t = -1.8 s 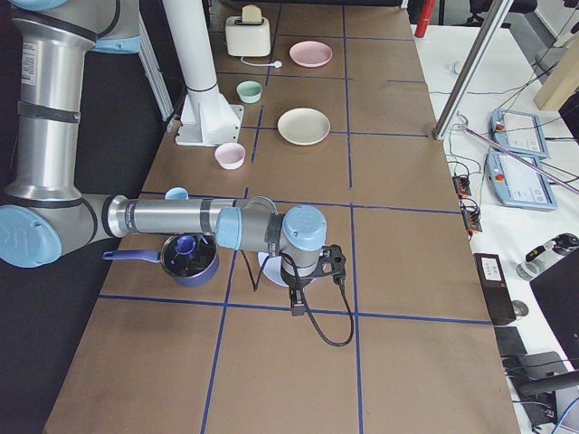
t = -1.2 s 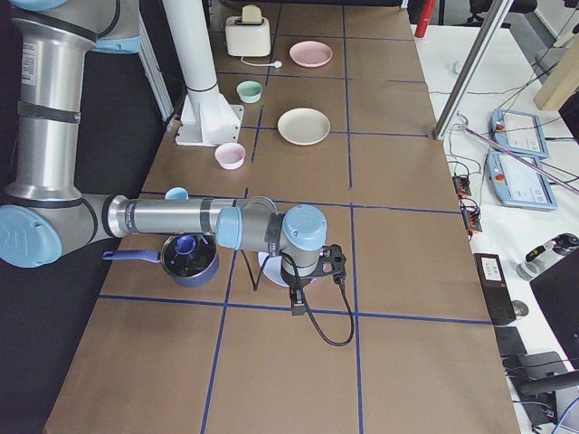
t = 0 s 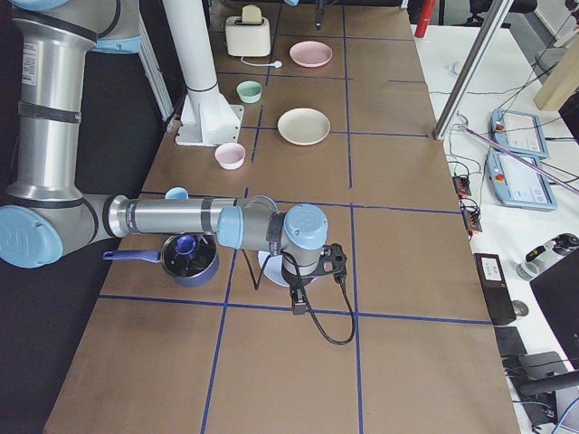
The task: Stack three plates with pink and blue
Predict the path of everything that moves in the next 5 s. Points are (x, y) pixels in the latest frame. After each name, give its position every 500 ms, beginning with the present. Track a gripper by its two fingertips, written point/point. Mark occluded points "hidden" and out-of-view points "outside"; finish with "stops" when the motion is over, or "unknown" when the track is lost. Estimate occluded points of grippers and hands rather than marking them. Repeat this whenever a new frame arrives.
pink plate: (310, 53) (310, 53) (309, 53) (309, 53) (308, 56) (308, 72) (308, 91) (306, 108) (303, 123) stops
robot's left gripper: (319, 26)/(317, 32) (312, 39)/(310, 45) (309, 44)/(308, 49) (308, 48)/(308, 48) (308, 49)/(307, 49) (314, 51)/(314, 52) (309, 73)/(309, 74) (299, 100)/(299, 100) (298, 105)/(298, 105) (313, 79)/(313, 85) (322, 28)/(317, 36)

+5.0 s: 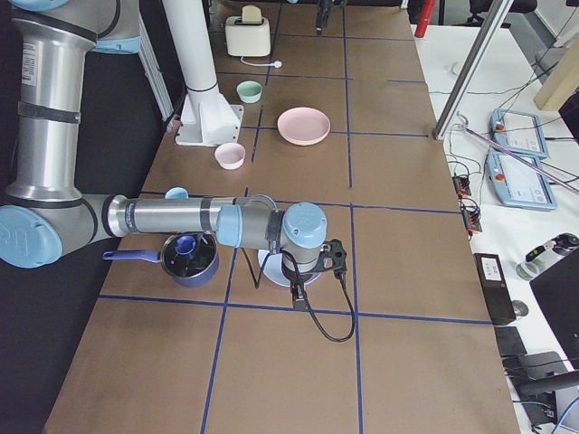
blue plate: (292, 256) (292, 256) (292, 256) (292, 256) (292, 256) (291, 250) (289, 243) (308, 192) (314, 145) (311, 119) (305, 123)
robot's left gripper: (322, 28)/(317, 36) outside/(305, 1) outside stops
robot's right gripper: (293, 271)/(297, 303) (294, 268)/(297, 300) (298, 261)/(296, 290) (293, 269)/(290, 296) (287, 275)/(284, 299) (285, 276)/(284, 287) (286, 271)/(286, 273) (304, 219)/(304, 220) (312, 156)/(312, 157) (299, 131)/(299, 132) (295, 131)/(293, 135)

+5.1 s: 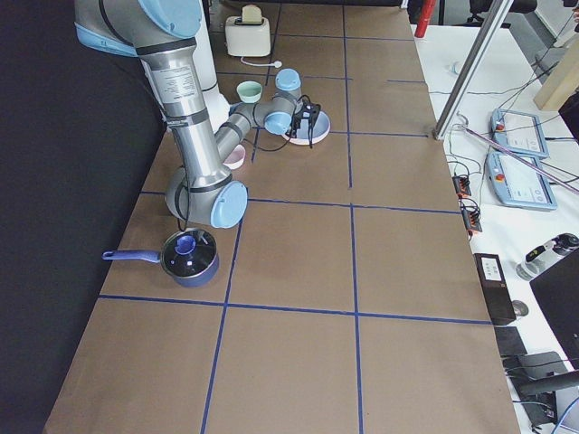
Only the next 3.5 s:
robot's right gripper: (298, 130)/(295, 138) (320, 136)/(316, 154) (339, 185)/(343, 207) (311, 247)/(319, 275) (290, 267)/(295, 298) (288, 267)/(294, 298) (288, 266)/(293, 298) (287, 271)/(291, 303)

